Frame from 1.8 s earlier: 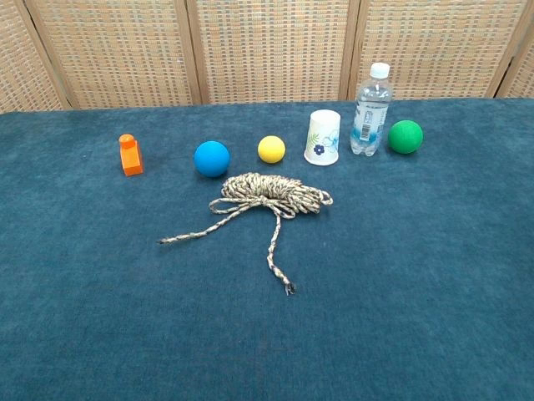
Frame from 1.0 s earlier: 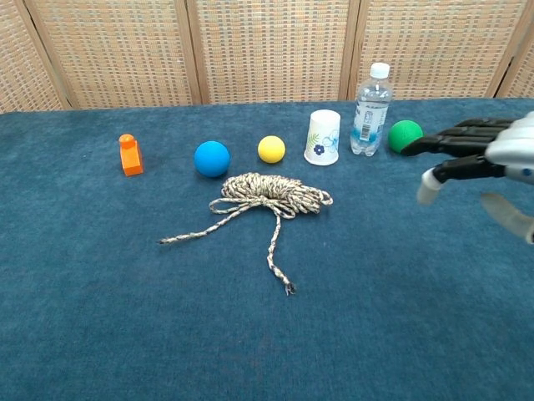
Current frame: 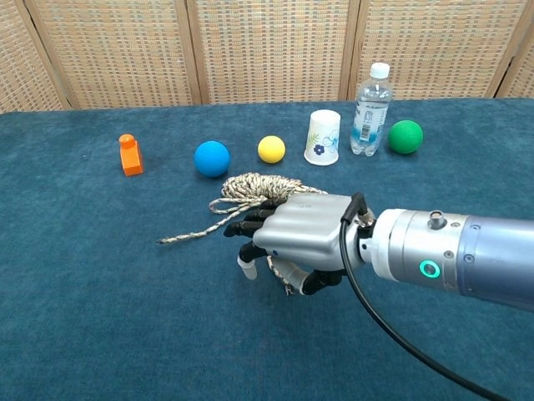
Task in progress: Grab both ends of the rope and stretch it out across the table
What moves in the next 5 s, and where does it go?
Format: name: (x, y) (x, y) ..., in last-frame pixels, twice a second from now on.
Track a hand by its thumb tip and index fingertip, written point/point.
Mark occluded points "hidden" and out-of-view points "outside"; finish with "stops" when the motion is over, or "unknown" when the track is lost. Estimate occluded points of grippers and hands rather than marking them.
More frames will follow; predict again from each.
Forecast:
left robot hand: outside outside outside outside outside outside outside outside outside (62, 203)/(83, 149) (127, 228)/(147, 191)
right robot hand: (275, 261)/(252, 277) (307, 256)/(293, 272) (332, 221)/(317, 235) (322, 255)/(311, 238) (306, 271)/(299, 245) (304, 274)/(300, 253) (308, 271)/(306, 257) (310, 260)/(309, 253) (321, 233)/(319, 226) (350, 219)/(347, 212) (360, 216)/(357, 209)

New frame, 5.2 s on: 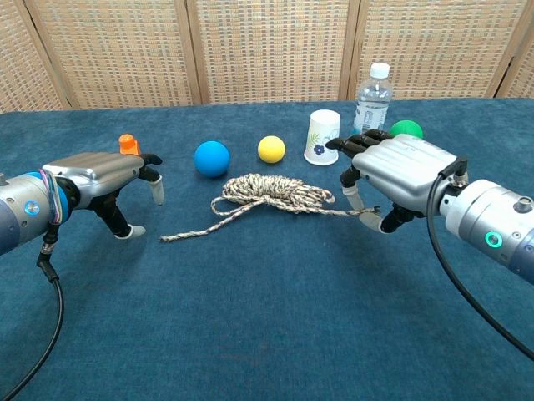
braided rope bundle: (272, 196) (273, 197) (273, 197) (273, 198) (273, 198) (272, 198) (267, 205) (247, 210) (246, 207) (250, 214) (250, 219)
left robot hand: (143, 230)/(159, 203) (158, 239)/(171, 220) (169, 241)/(180, 227) (174, 241)/(181, 231) (175, 239)/(180, 233) (174, 238)/(178, 232) (155, 223)/(158, 217) (82, 191)/(85, 185) (28, 193)/(34, 183) (28, 215)/(43, 182) outside
right robot hand: (362, 216)/(359, 209) (364, 219)/(361, 212) (363, 222)/(361, 215) (362, 222)/(359, 215) (361, 225)/(359, 218) (362, 225)/(359, 219) (371, 212)/(369, 206) (438, 183)/(435, 176) (517, 173)/(509, 163) (532, 175)/(503, 152) outside

